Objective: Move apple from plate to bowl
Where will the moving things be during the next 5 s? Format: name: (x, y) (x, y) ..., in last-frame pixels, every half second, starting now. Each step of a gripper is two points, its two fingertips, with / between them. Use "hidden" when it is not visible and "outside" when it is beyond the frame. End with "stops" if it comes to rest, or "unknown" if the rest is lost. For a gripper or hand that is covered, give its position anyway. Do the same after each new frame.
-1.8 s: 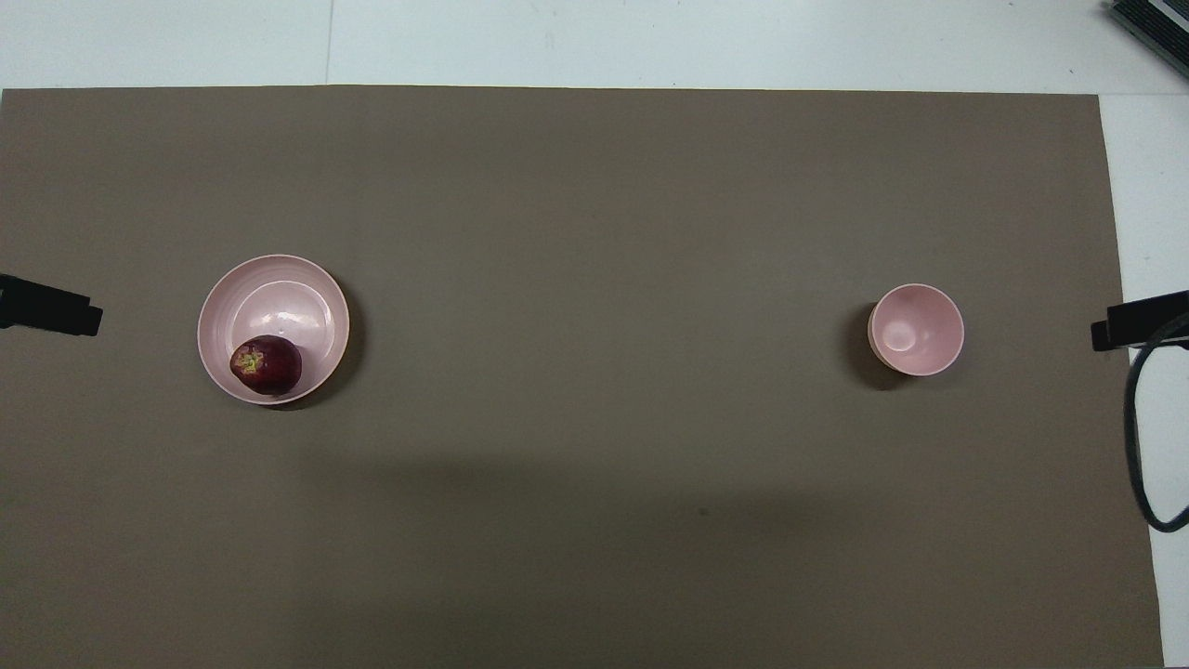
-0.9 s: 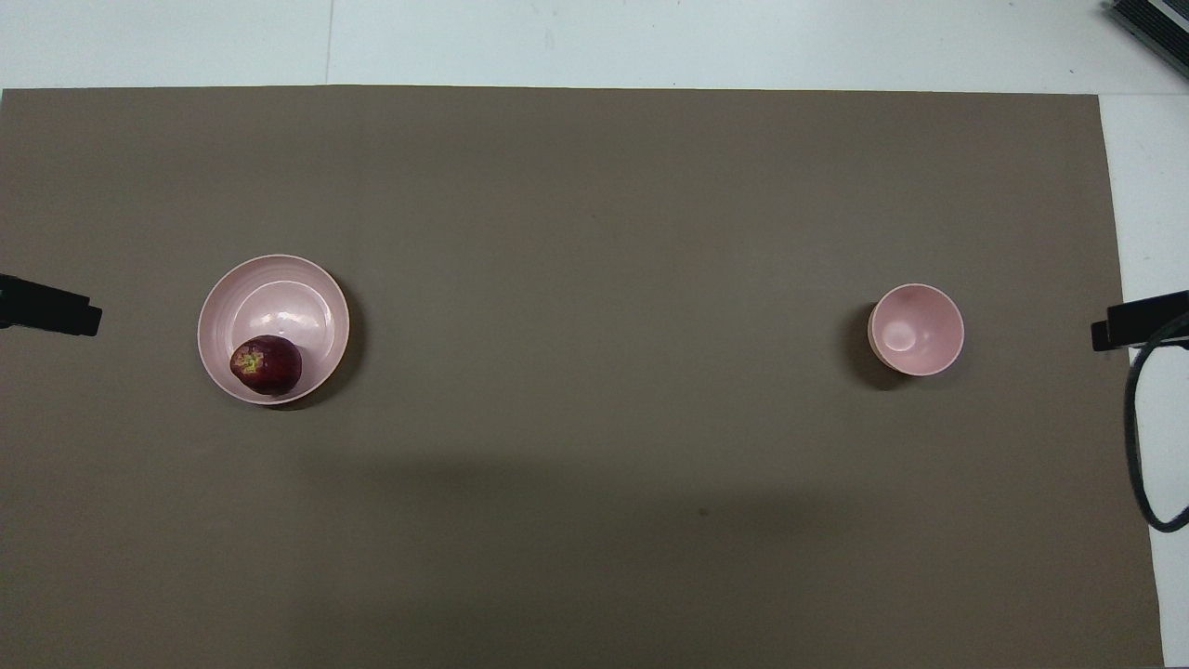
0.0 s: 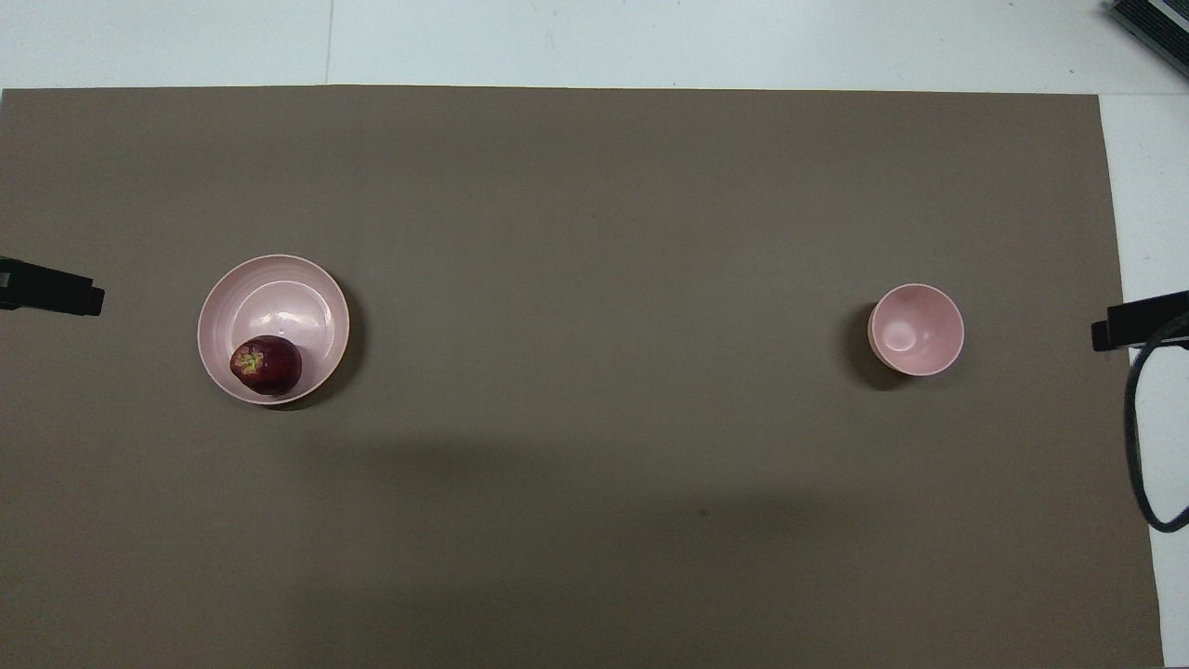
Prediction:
dark red apple: (266, 364) (266, 364) (266, 364) (266, 364) (267, 364) (275, 354) (340, 325) (489, 314) (573, 301) (624, 296) (658, 292)
robot's left gripper: (84, 299)/outside (151, 295)/(54, 280) (226, 338)/(147, 326) (278, 368)/(208, 357) (288, 360)/(223, 350) (287, 345)/(236, 336) (361, 307)/(308, 303) (515, 298)/(468, 308) (636, 294)/(591, 310) (664, 281)/(619, 301) (673, 280)/(627, 300)
robot's right gripper: outside/(1102, 337) outside/(1102, 337) outside/(1103, 337) outside/(1098, 339) (1175, 336)/(1067, 335) (1169, 337)/(1062, 336) (1076, 340)/(979, 326) (905, 368)/(837, 304) (819, 331)/(786, 235) (757, 337)/(726, 246) (722, 325)/(694, 232)

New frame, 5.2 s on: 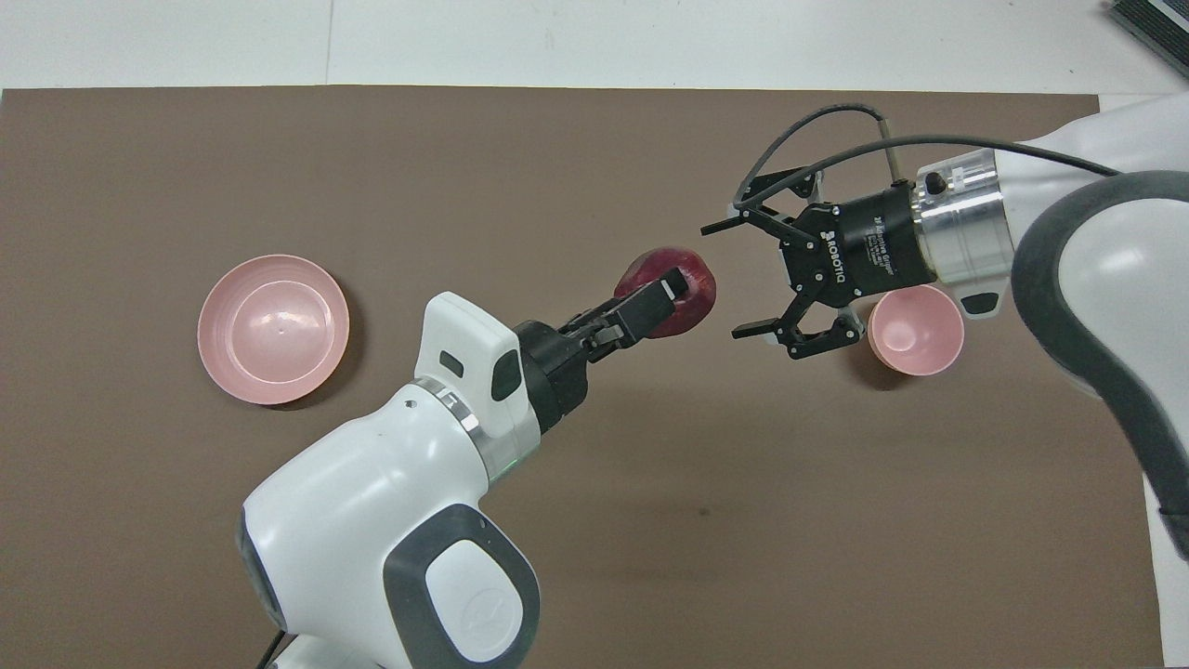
dark red apple: (665, 292) (663, 288) (660, 288) (660, 288) (665, 281) (676, 276) (775, 268) (860, 301) (925, 319) stops
robot's left gripper: (674, 279)/(627, 298) (672, 275)/(626, 295) (669, 272)/(622, 292) (674, 274)/(621, 297) (690, 278)/(626, 303) (635, 258)/(577, 287) (456, 295)/(385, 295) (278, 288)/(179, 276) (158, 321)/(38, 310) (113, 334)/outside (57, 340)/outside
robot's right gripper: (704, 323)/(676, 229) (676, 328)/(646, 235) (653, 328)/(627, 253) (654, 327)/(628, 252) (662, 321)/(637, 246) (693, 307)/(669, 234) (819, 309)/(784, 248) (905, 328)/(854, 302) (949, 322)/(896, 311) (942, 329)/(891, 319) (939, 332)/(889, 322)

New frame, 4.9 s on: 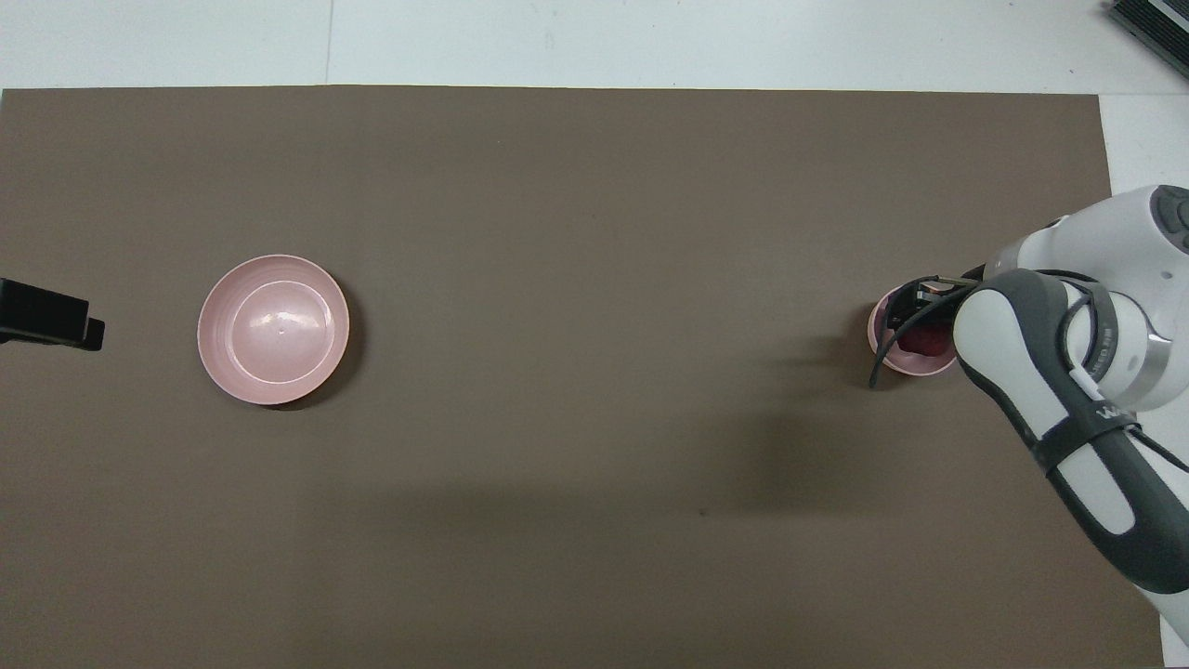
robot's right gripper: (939, 331)/(889, 322) (937, 335)/(888, 325) (937, 335)/(888, 325) (940, 336)/(886, 325) (946, 335)/(884, 323) (965, 313)/(899, 303) (1003, 310)/(925, 301) (1091, 327)/(991, 317) (1178, 331)/(1064, 324) (1187, 343)/(1076, 337) outside/(1087, 344)

